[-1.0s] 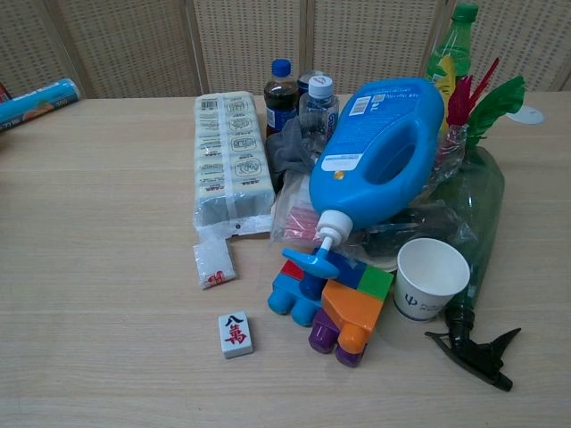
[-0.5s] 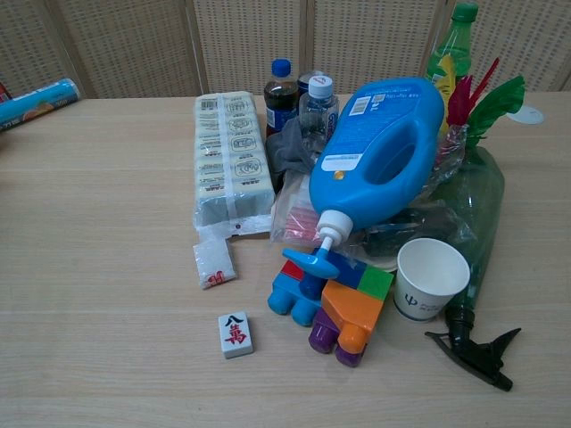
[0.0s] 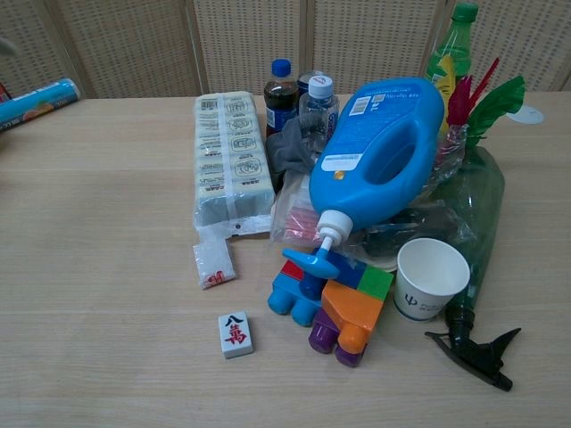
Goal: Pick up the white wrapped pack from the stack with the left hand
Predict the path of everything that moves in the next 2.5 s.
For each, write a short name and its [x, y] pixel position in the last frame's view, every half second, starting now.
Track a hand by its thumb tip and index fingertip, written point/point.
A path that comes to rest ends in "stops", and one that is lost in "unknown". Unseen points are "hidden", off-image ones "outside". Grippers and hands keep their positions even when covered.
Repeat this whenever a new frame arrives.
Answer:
white wrapped pack: [232, 164] [232, 164] [234, 163] [229, 163] [219, 108] hidden
left robot hand: [0, 116]/[17, 53] [145, 158]/[222, 97] [185, 187]/[257, 137] [197, 197]/[261, 155] [187, 145]/[250, 101] outside

